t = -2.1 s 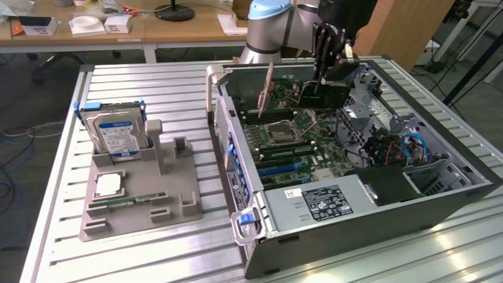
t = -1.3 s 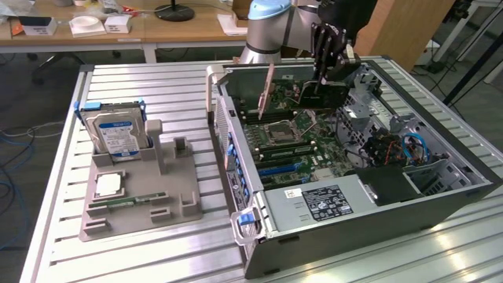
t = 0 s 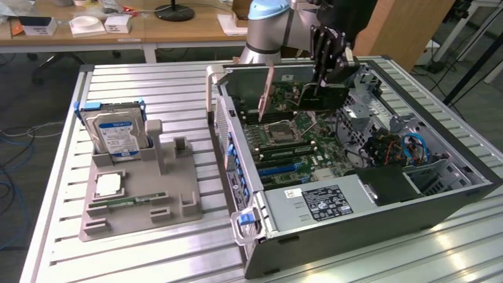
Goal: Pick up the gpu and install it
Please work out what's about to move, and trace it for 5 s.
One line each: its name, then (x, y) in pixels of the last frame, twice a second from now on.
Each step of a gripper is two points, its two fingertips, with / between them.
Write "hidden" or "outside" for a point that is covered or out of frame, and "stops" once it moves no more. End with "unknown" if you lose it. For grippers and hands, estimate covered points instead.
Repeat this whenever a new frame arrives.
graphics card: (303, 96) (302, 97) (301, 99) (301, 100) (301, 101) (301, 103) (300, 104) stops
gripper: (316, 90)/(319, 95) (315, 91)/(318, 97) (315, 93)/(318, 98) (315, 94)/(318, 100) (314, 96)/(317, 101) (314, 97)/(317, 103) stops

